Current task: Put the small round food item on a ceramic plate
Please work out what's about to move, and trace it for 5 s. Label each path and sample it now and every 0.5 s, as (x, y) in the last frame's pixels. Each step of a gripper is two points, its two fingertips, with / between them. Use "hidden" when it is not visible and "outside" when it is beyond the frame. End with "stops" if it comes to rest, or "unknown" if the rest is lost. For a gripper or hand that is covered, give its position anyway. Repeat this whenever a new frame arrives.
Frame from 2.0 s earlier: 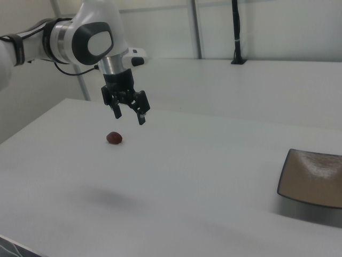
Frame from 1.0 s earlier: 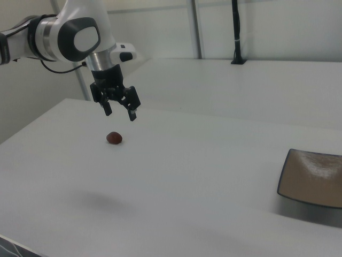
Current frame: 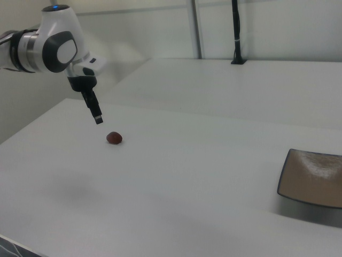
small round dark red fruit: (114, 138) (114, 138) (114, 138) (114, 138) (114, 138) (115, 138) (115, 137) (116, 133) (118, 130) (138, 138) (199, 140)
gripper: (100, 122)/(94, 109) (100, 112)/(105, 93) (104, 121)/(110, 102) (107, 129)/(112, 112) (108, 138)/(113, 121) (110, 145)/(115, 129) (114, 140)/(116, 135) (116, 136)/(117, 133) (117, 134)/(117, 131) (136, 140)/(134, 138) (193, 141)/(189, 140)

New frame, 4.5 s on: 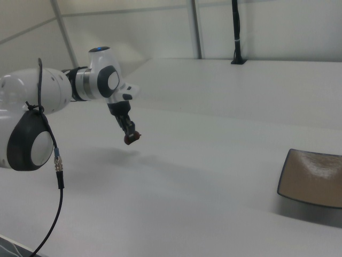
small round dark red fruit: (132, 138) (193, 140) (254, 143) (294, 146) (311, 149) (317, 162) (322, 175) stops
gripper: (133, 141)/(131, 139) (188, 140)/(184, 139) (256, 136)/(251, 136) (302, 148)/(297, 144) (309, 155)/(304, 148) (311, 173)/(296, 153) (306, 170)/(289, 149) (260, 165)/(240, 149) (197, 144)/(176, 133) (137, 134)/(115, 130) (128, 134)/(105, 132)

